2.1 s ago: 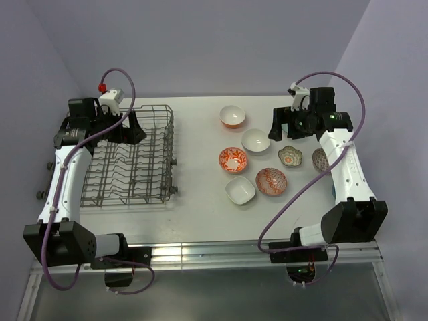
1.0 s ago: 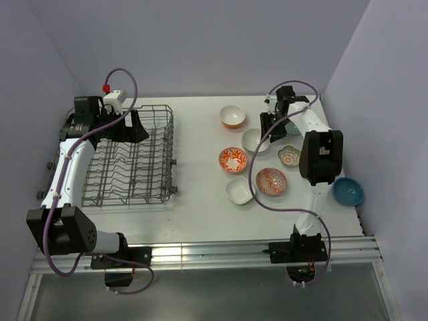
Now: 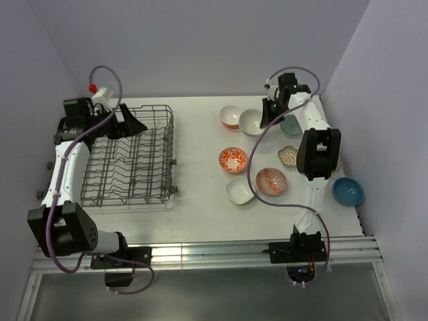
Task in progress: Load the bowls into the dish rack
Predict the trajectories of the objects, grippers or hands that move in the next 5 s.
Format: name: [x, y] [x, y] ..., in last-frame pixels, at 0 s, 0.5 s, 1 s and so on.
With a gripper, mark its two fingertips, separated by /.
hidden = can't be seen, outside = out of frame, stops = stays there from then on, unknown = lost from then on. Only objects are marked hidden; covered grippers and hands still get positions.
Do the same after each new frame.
round white bowl: [253, 122] [237, 85] [192, 108] [179, 124] [179, 126] [178, 128] [167, 128] [123, 125] [88, 128] [82, 134] hidden
robot's left gripper: [130, 130]/[146, 127] [127, 104]/[134, 99] [164, 126]/[169, 121] [168, 132]/[174, 126] [169, 135]/[176, 128] [169, 137]/[176, 131] [159, 135]/[166, 127] [113, 129]/[125, 119] [79, 130]/[98, 124] [73, 133]/[92, 131] [72, 128]/[91, 128]
robot's right gripper: [261, 127]/[262, 127] [238, 90]/[239, 90] [190, 118]/[190, 118] [179, 130]/[179, 131] [180, 132]/[180, 133] [180, 135]/[181, 135] [173, 137]/[184, 138] [181, 133]/[193, 135] [190, 133]/[203, 134] [196, 132]/[210, 133] [200, 130]/[214, 131]

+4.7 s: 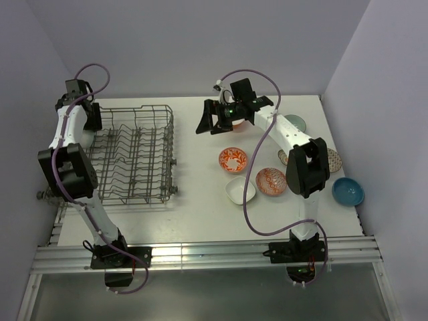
robot's left gripper: [74, 132]/[94, 131] [71, 128]/[91, 129] [73, 126]/[92, 129] [76, 128]/[94, 131] [78, 128]/[95, 132] [79, 129]/[99, 135] [81, 134]/[103, 142] [88, 134]/[109, 142] [100, 107]/[123, 113] [129, 121]/[146, 125] [137, 128]/[152, 133]
robot's right gripper: [197, 132]/[211, 133] [200, 129]/[214, 130] [201, 129]/[214, 131] [201, 129]/[215, 131] [201, 130]/[215, 131] [202, 130]/[215, 131] [202, 131]/[216, 132] [203, 131]/[217, 132] [222, 120]/[237, 120] [241, 129]/[254, 129] [248, 159]/[260, 155]

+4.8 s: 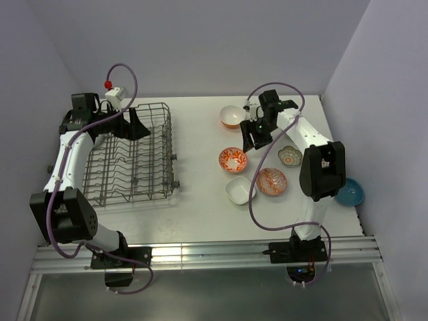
blue zigzag bowl with orange patterned interior: [271, 182] [271, 182] [271, 182] [271, 178] [265, 165] [235, 134] [202, 127] [194, 128] [192, 130] [180, 132] [158, 134]
robot's left gripper: [135, 128]/[150, 132] [143, 129]/[157, 135] [145, 130]/[158, 137] [146, 135]/[159, 141] [145, 132]/[159, 137] [150, 127]/[162, 131] [171, 143]/[177, 140] [178, 137]/[183, 134] [180, 133]/[186, 130] [181, 135]/[186, 132] [175, 134]/[180, 129]
robot's right gripper: [244, 152]/[256, 149] [267, 164]/[278, 158] [270, 173]/[278, 167] [273, 179]/[275, 178] [276, 159]/[276, 159] [233, 133]/[234, 133] [203, 126]/[204, 126] [196, 131]/[197, 131] [193, 135]/[193, 135] [194, 136]/[195, 136] [188, 140]/[196, 140]

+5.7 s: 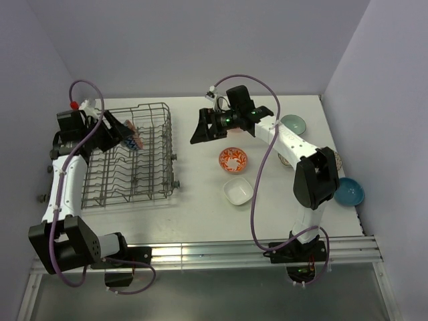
blue zigzag bowl with orange patterned interior: [130, 136] [93, 149] [79, 158] [79, 160] [82, 161] [83, 162] [83, 162] [83, 162] [83, 162] hidden hidden
robot's left gripper: [121, 140]/[133, 132] [82, 147]/[101, 143] [69, 156]/[88, 157] [68, 158]/[87, 161] [69, 157]/[88, 160] [70, 157]/[93, 160] [76, 158]/[99, 161] [85, 114]/[111, 119] [133, 120]/[153, 129] [142, 122]/[161, 131] [144, 122]/[164, 132]
robot's right gripper: [191, 142]/[203, 140] [197, 144]/[210, 142] [200, 144]/[213, 142] [202, 144]/[216, 141] [203, 145]/[217, 142] [204, 146]/[218, 143] [205, 147]/[219, 144] [253, 125]/[270, 125] [316, 143]/[335, 145] [330, 159]/[341, 160] [334, 165]/[343, 166]

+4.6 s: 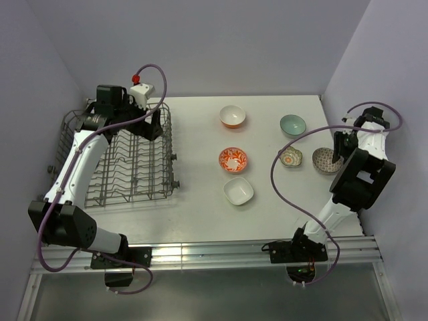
brown lattice-patterned bowl: [327, 160] [327, 160] [324, 160] [322, 150] [296, 132] [239, 114] [190, 123] [182, 132] [182, 134] [182, 135] [162, 134]
robot's left gripper: [143, 122]/[163, 131] [144, 122]/[164, 132] [144, 121]/[164, 131] [143, 122]/[163, 132] [139, 117]/[160, 123] [131, 118]/[144, 117] [154, 141]/[159, 135] [168, 139]/[172, 132] [170, 141]/[175, 132] [172, 142]/[177, 135] [152, 140]/[157, 130]
robot's right gripper: [333, 162]/[344, 163] [334, 166]/[342, 167] [328, 165]/[333, 166] [330, 157]/[331, 157] [308, 137]/[309, 137] [244, 112]/[245, 112] [191, 126]/[192, 126] [182, 136]/[183, 136] [182, 137]/[183, 137] [183, 139]/[183, 138] [176, 144]/[185, 142]

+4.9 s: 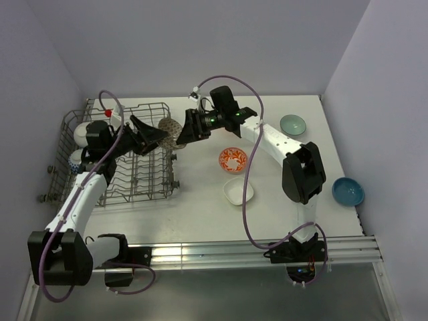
brown lattice-patterned bowl: [172, 134] [115, 135] [76, 166] [63, 174] [67, 178] hidden [78, 188] [81, 190] stops
robot's left gripper: [161, 141]/[167, 132] [105, 141]/[117, 130] [65, 168]/[84, 160] [50, 172]/[72, 166] [56, 174]/[77, 172] [58, 174]/[79, 174] [63, 181]/[83, 182] [63, 181]/[87, 183] [68, 181]/[94, 183] [72, 150]/[99, 151] [104, 116]/[126, 119]
robot's right gripper: [177, 143]/[184, 142] [181, 146]/[192, 145] [193, 145]/[205, 143] [197, 147]/[210, 144] [201, 145]/[215, 143] [206, 143]/[220, 141] [208, 144]/[222, 141] [209, 146]/[223, 143] [211, 147]/[225, 144] [217, 144]/[232, 139] [243, 127]/[261, 127]

